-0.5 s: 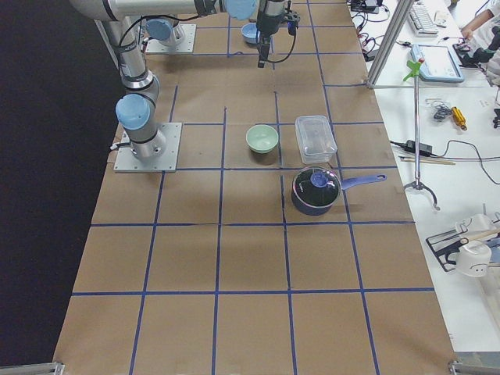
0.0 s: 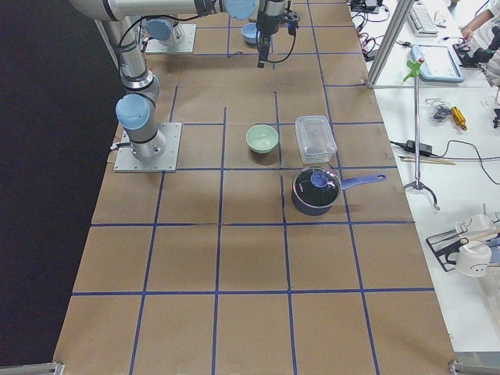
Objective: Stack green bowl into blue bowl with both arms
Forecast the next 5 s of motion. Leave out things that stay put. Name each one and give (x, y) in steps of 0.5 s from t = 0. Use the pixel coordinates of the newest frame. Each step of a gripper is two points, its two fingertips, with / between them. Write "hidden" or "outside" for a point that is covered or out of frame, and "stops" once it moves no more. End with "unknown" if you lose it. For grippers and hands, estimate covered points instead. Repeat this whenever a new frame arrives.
green bowl: (262, 138) (262, 138) (262, 138) (262, 138) (262, 138) (261, 139) (261, 139) (260, 140) (264, 129) (271, 108) (269, 96)
blue bowl: (253, 33) (253, 33) (253, 33) (253, 33) (253, 33) (256, 33) (262, 34) (268, 35) (273, 48) (277, 69) (274, 75)
left gripper: (261, 67)/(261, 63) (262, 80)/(262, 76) (262, 93)/(263, 88) (262, 112)/(263, 106) (260, 136)/(261, 130) (260, 151)/(260, 145) (261, 152)/(261, 147) (262, 153)/(262, 149) (266, 143)/(266, 139) (272, 124)/(273, 120) (270, 112)/(271, 108)
right gripper: outside outside outside outside outside (258, 43)/(258, 39) (264, 43)/(264, 40) (269, 44)/(269, 41) (273, 57)/(273, 54) (277, 78)/(277, 74) (275, 84)/(275, 81)

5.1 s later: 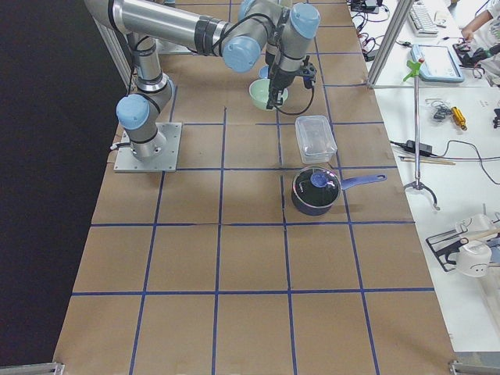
green bowl: (268, 93) (268, 90) (267, 87) (267, 80) (268, 60) (269, 64) (271, 68) (272, 72) stops
left gripper: (270, 109)/(270, 105) (269, 106)/(269, 102) (268, 102)/(269, 98) (267, 94)/(268, 90) (267, 71)/(268, 68) (268, 75)/(269, 71) (268, 78)/(269, 74) (269, 81)/(270, 77) (269, 82)/(271, 78) (272, 78)/(274, 74) (260, 68)/(262, 64)

